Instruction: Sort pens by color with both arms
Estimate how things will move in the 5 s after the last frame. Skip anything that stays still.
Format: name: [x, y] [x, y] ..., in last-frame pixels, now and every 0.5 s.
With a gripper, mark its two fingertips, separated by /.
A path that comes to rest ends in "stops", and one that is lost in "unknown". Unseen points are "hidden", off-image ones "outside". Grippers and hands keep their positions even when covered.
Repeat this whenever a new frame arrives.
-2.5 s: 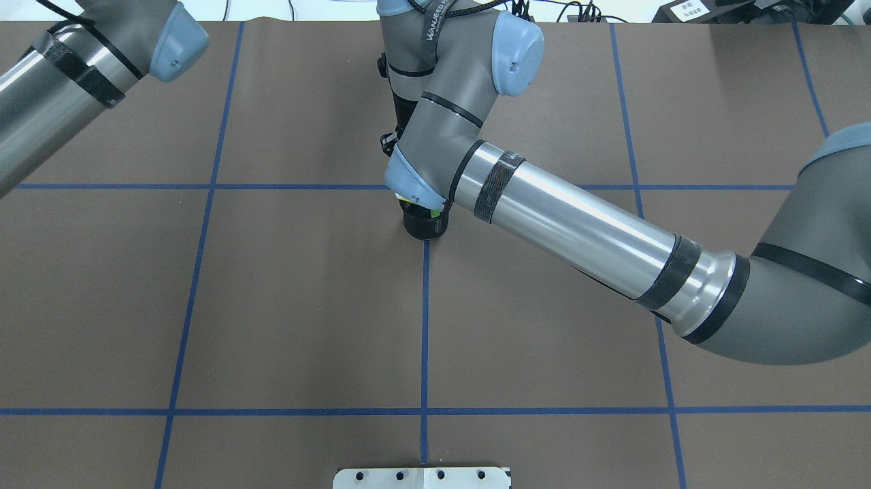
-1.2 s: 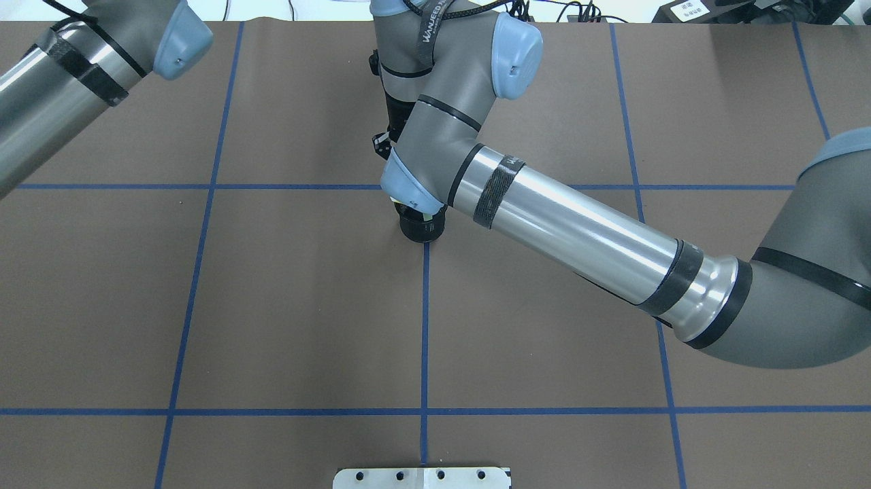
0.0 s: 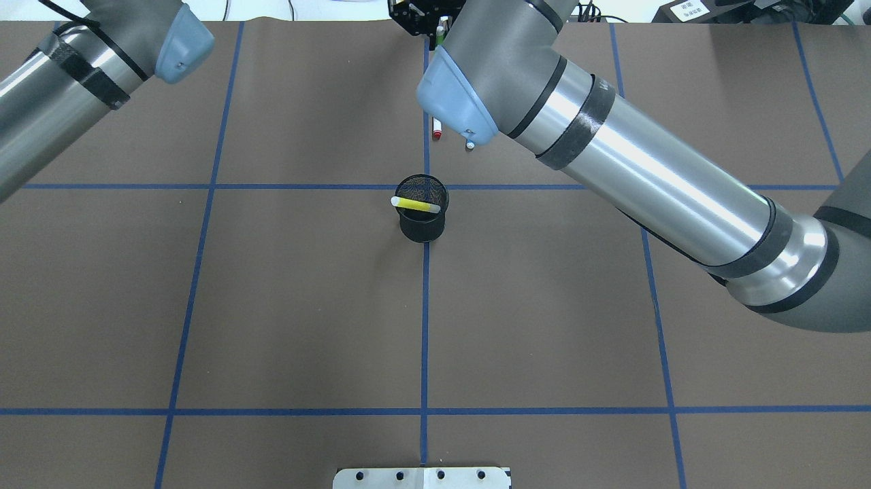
green marker: [440, 37] [431, 52] hidden hidden hidden hidden hidden hidden hidden [427, 114] [427, 114]
robot's left gripper: outside [245, 4]/outside [239, 12]/[288, 7] [236, 27]/[284, 23] [228, 41]/[275, 38] [223, 47]/[269, 44] [220, 50]/[266, 47] [218, 53]/[264, 50] [215, 56]/[260, 53] [215, 56]/[260, 53] [232, 41]/[279, 37]
robot's right gripper: [432, 45]/[444, 44] [428, 37]/[440, 36] [443, 33]/[454, 32] [437, 42]/[447, 42] [426, 47]/[436, 47] [410, 44]/[420, 43] [408, 52]/[418, 50] [409, 63]/[419, 62] [408, 67]/[418, 65] [379, 71]/[423, 61] [363, 35]/[413, 18]

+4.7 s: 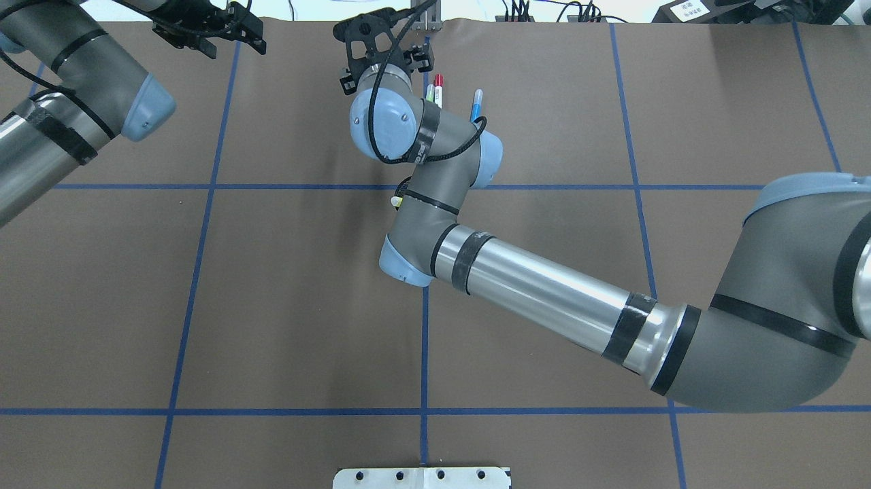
robot's left gripper: [218, 53]/[264, 50] [242, 33]/[289, 28] [301, 47]/[349, 45] [364, 70]/[412, 89] [387, 107]/[424, 142] [383, 142]/[417, 179] [389, 165]/[419, 201] [384, 174]/[410, 204] [392, 191]/[401, 201] [384, 200]/[391, 208] [371, 200]/[378, 208]
robot's right gripper: [366, 63]/[413, 49] [376, 22]/[427, 4] outside [515, 4]/outside [552, 8]/outside [565, 13]/[614, 0] [573, 13]/[622, 1] [575, 14]/[624, 2] [575, 14]/[625, 2] [574, 12]/[623, 1] [570, 9]/outside

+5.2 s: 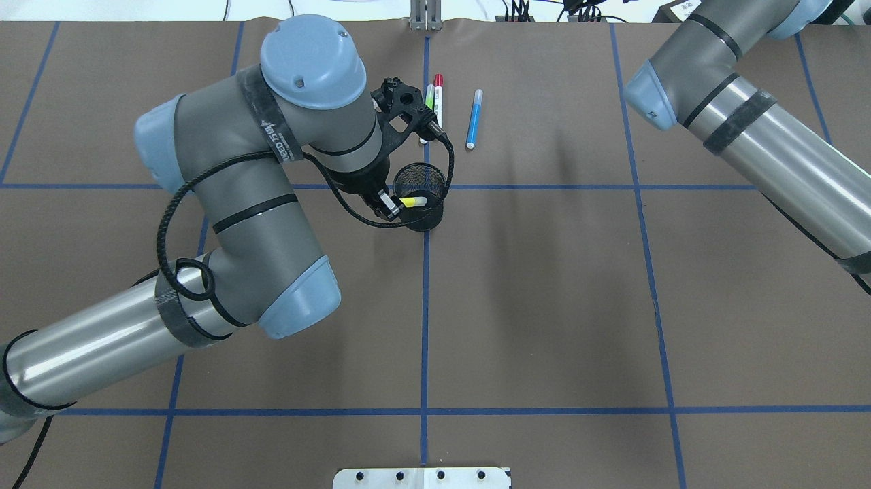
yellow marker: [401, 202] [402, 158] [402, 113] [403, 69] [401, 79] [399, 90] [399, 98] [400, 105] stops
robot's left gripper: [355, 186]/[363, 194] [342, 131]/[352, 137] [365, 90]/[376, 91] [394, 84]/[403, 83] [393, 93]/[402, 92] [388, 101]/[397, 99] [393, 107]/[402, 106] [383, 103]/[419, 100] [321, 49]/[370, 53] outside [135, 2]/[185, 7]
robot's right gripper: [568, 6]/outside [564, 6]/outside [562, 7]/outside [563, 9]/outside [564, 10]/outside [564, 12]/[614, 0] [564, 13]/[614, 1] [565, 11]/outside outside outside outside/[779, 4]

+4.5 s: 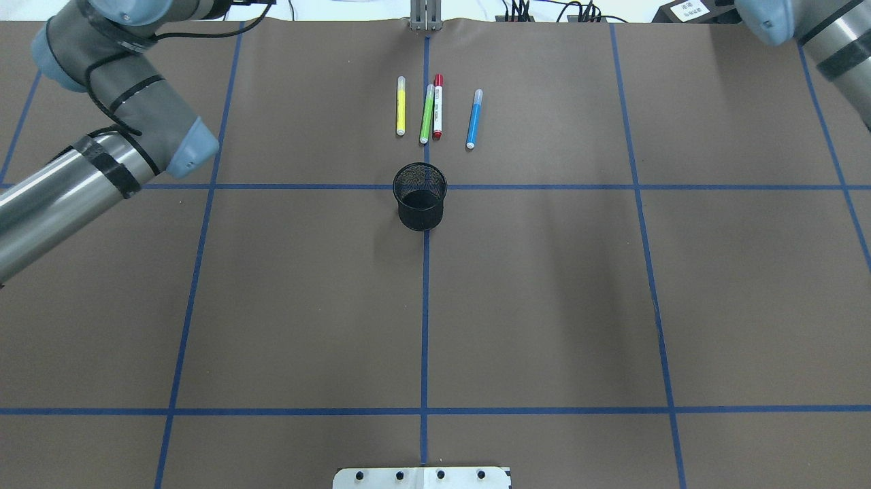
robot's left gripper: outside [128, 3]/[177, 7] [50, 26]/[100, 27] outside/[30, 66] outside outside outside outside outside stops
robot's right gripper: outside outside/[783, 10] [780, 44]/[831, 62] [816, 73]/[868, 94] [860, 98]/outside outside outside outside outside outside outside

